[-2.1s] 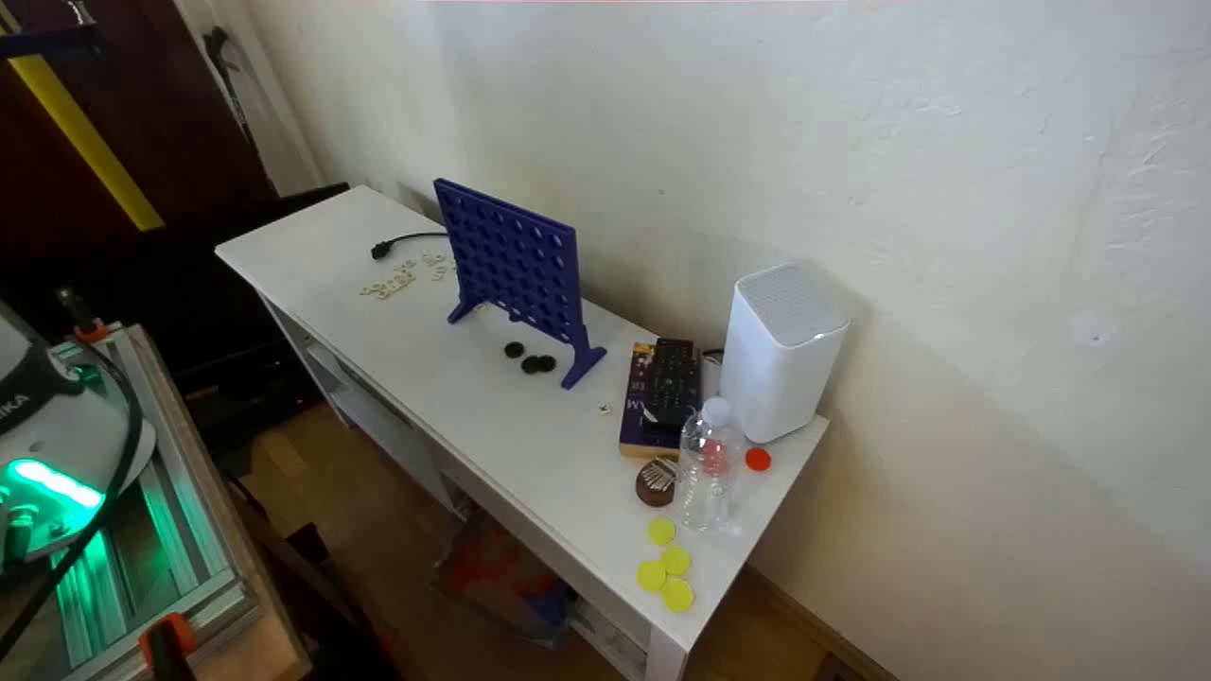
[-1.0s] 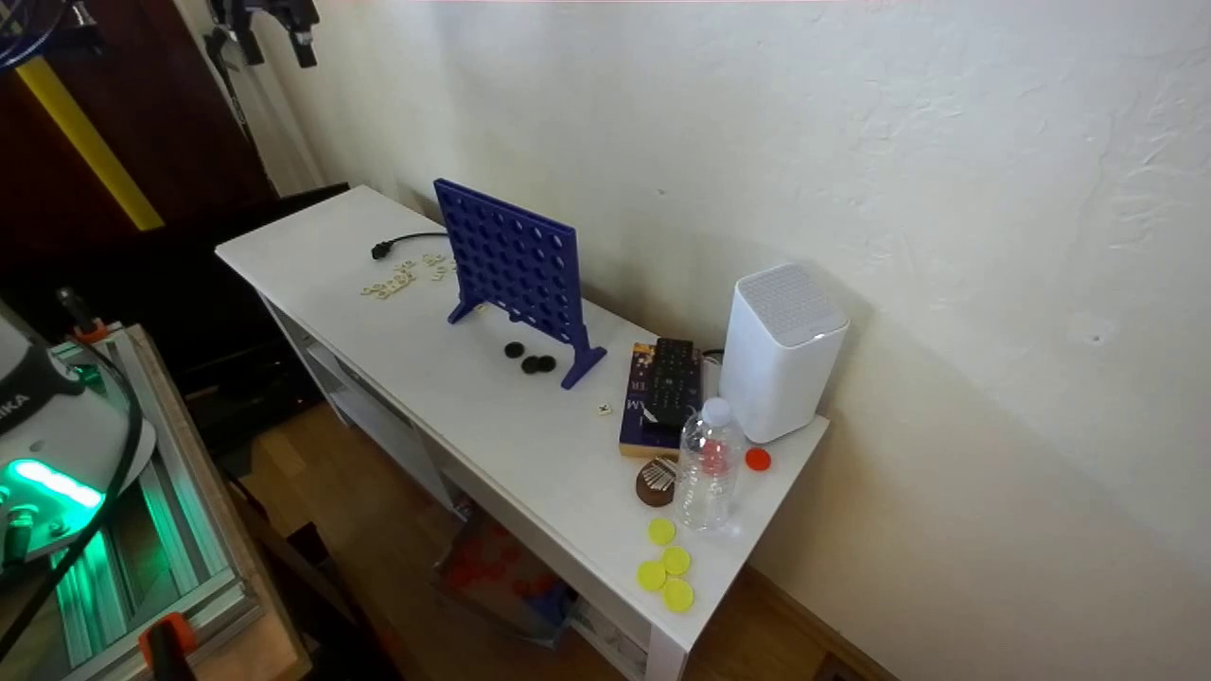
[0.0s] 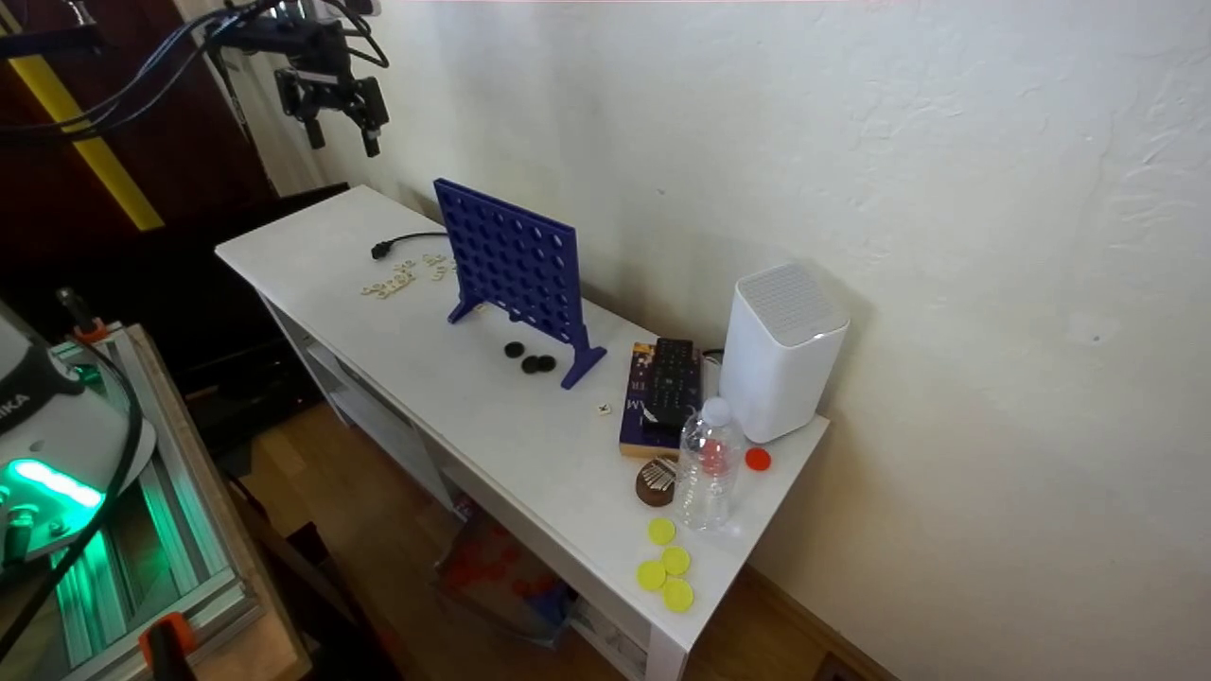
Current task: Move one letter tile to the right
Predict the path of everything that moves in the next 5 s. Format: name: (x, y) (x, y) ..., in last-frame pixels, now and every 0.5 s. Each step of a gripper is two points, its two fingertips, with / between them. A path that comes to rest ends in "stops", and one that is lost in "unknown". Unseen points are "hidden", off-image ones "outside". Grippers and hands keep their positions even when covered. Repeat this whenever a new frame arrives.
gripper: (374, 153)/(323, 146) (399, 188)/(353, 179) (413, 217)/(368, 208) (416, 217)/(372, 209) (426, 239)/(383, 231) (428, 257)/(390, 247) (427, 259)/(389, 249) (437, 259)/(400, 249) (446, 268)/(413, 258) (447, 277)/(418, 269) (445, 278)/(423, 273)

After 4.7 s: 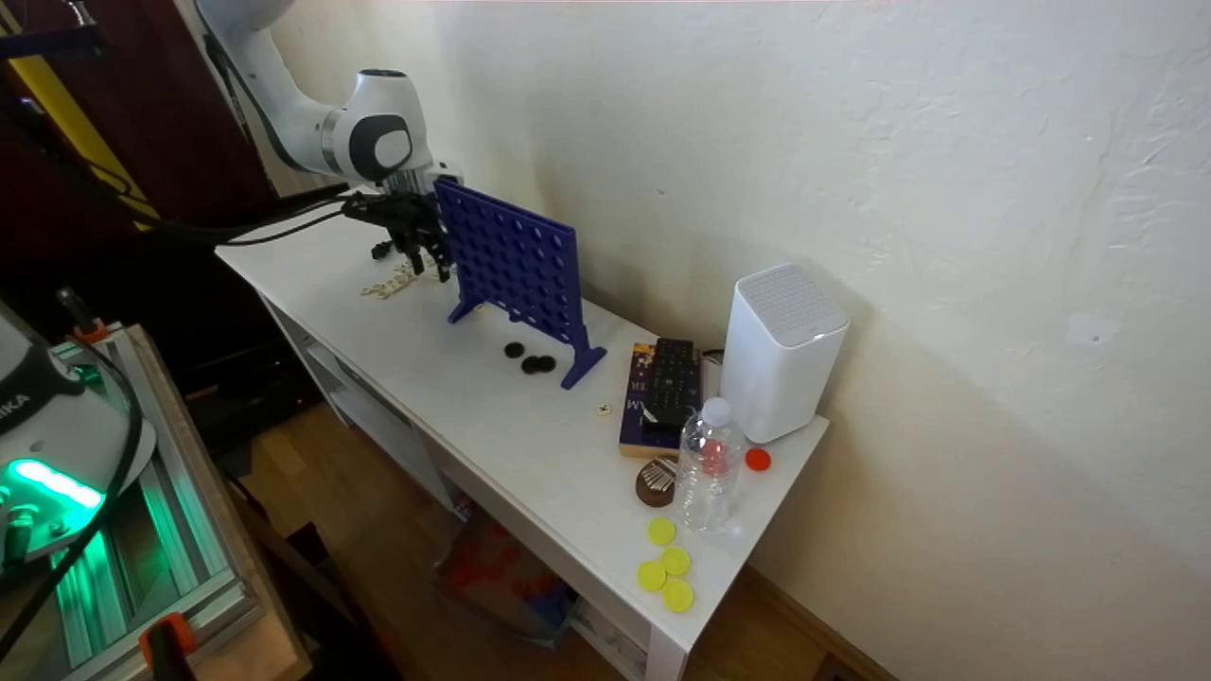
small cream letter tile: (437, 276) (437, 276) (437, 276) (437, 276) (433, 275) (406, 264) (387, 260) (386, 263) (404, 268) (465, 299) (510, 328)
gripper: (445, 279)/(421, 272) (446, 277)/(423, 271) (447, 278)/(424, 273) (446, 279)/(432, 277) (442, 279)/(433, 277) (408, 263)/(399, 259) (390, 260)/(383, 254) (386, 265)/(380, 258) (400, 266)/(396, 259) (474, 299)/(473, 290) (517, 331)/(521, 320)

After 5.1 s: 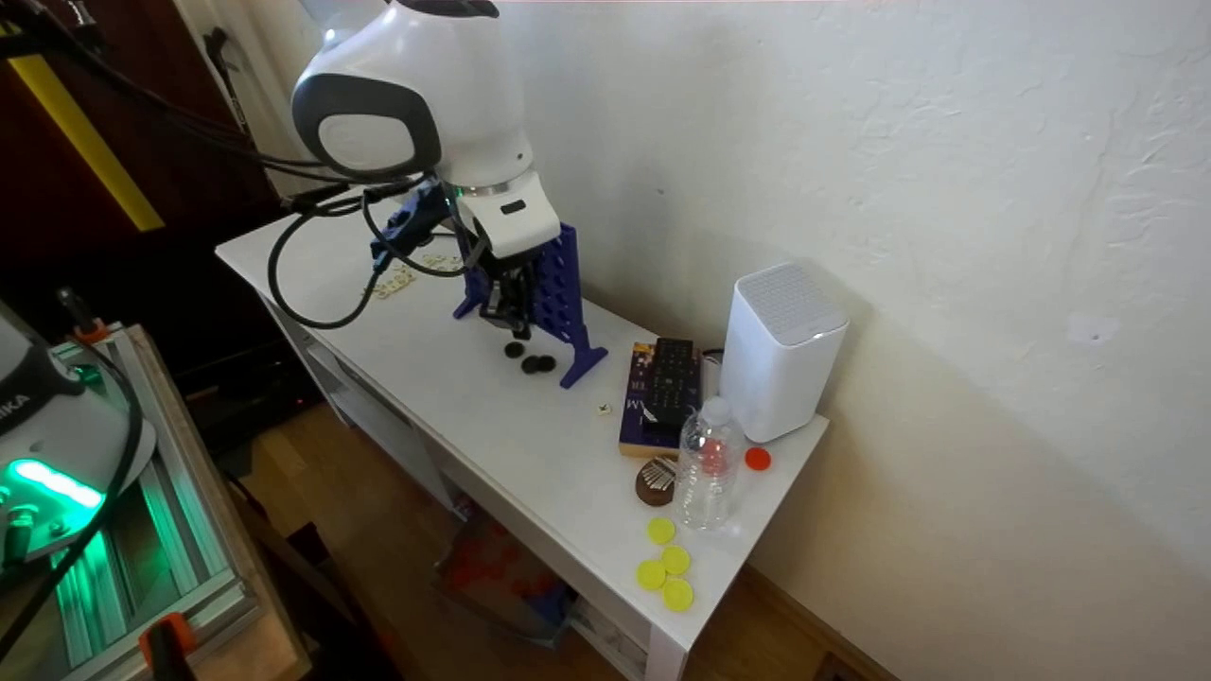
small cream letter tile: (520, 335) (529, 338) (574, 352) (592, 372) (591, 387) (593, 393) (594, 394) (595, 392) (602, 398) stops
gripper: (524, 337)/(529, 326) (530, 335)/(535, 324) (583, 341)/(588, 330) (592, 375)/(599, 365) (592, 391)/(599, 380) (597, 404)/(601, 392) (597, 399)/(599, 388) (595, 397)/(596, 386) (602, 401)/(601, 390) stops

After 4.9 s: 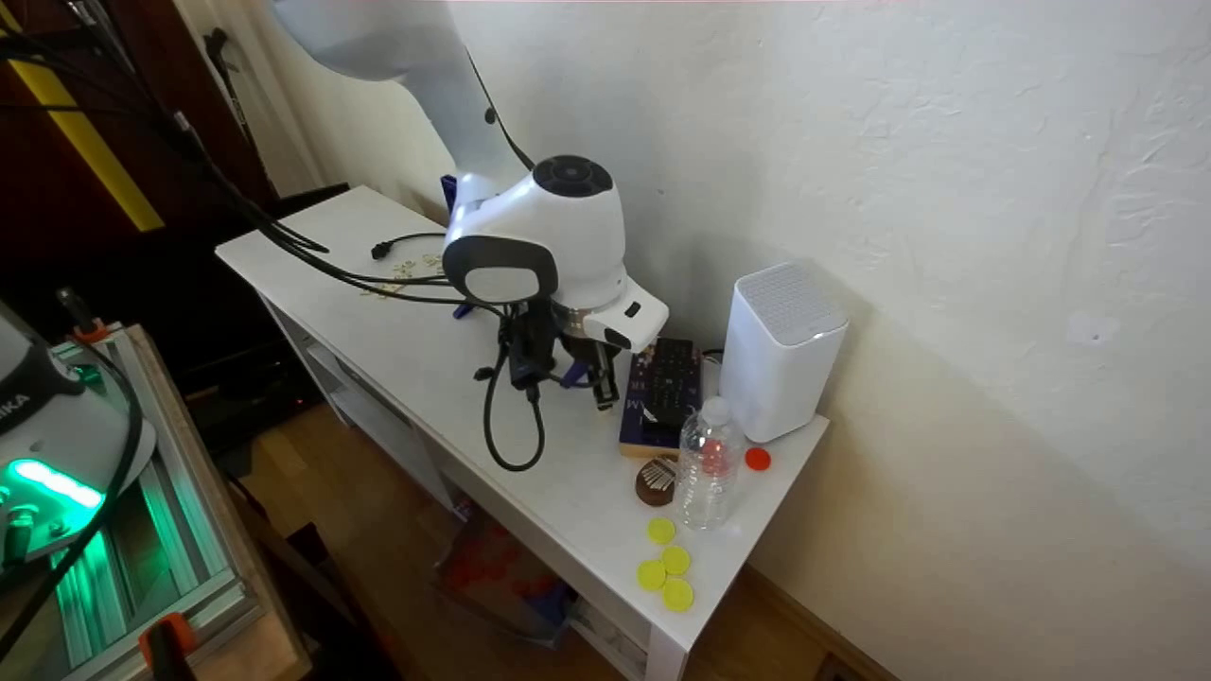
gripper: (605, 407)/(602, 396) (603, 410)/(600, 399) (604, 411)/(601, 400) (603, 412)/(600, 401) (602, 413)/(599, 402) (604, 415)/(601, 404) (603, 416)/(600, 405) (602, 415)/(599, 404) (606, 423)/(596, 393) (612, 433)/(597, 386) (566, 433)/(568, 386)

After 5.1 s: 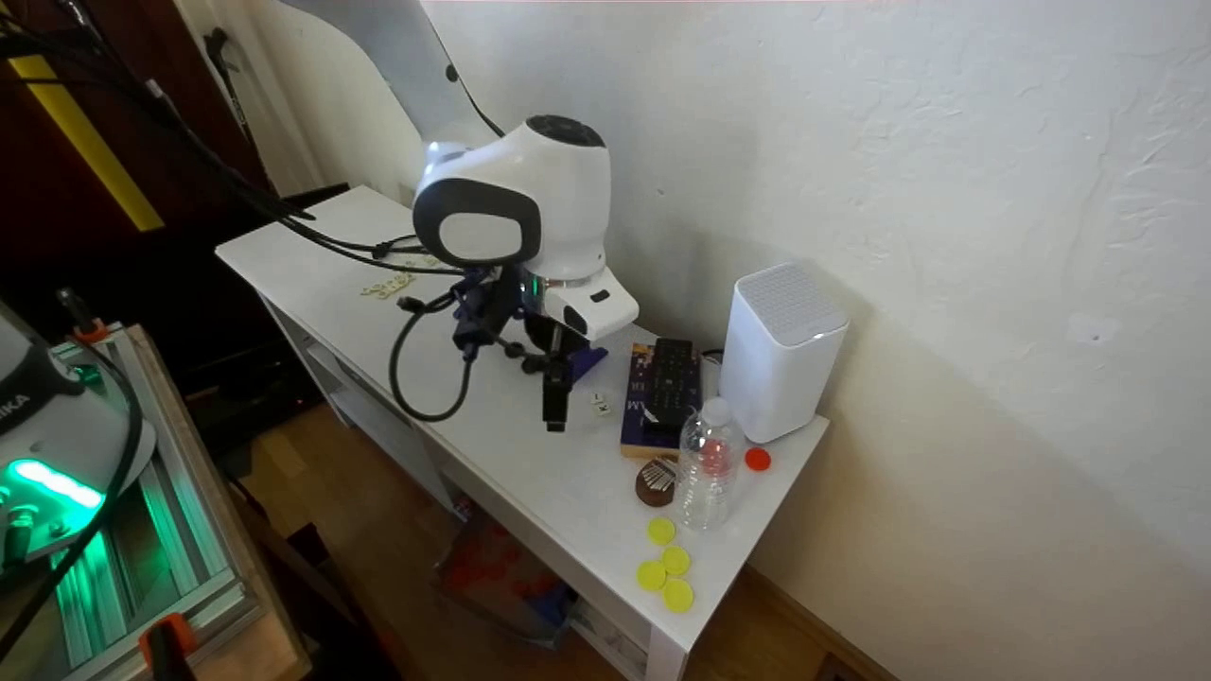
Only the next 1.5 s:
gripper: (556, 429)/(562, 382) (496, 397)/(525, 348) (415, 360)/(446, 309) (362, 294)/(369, 251)

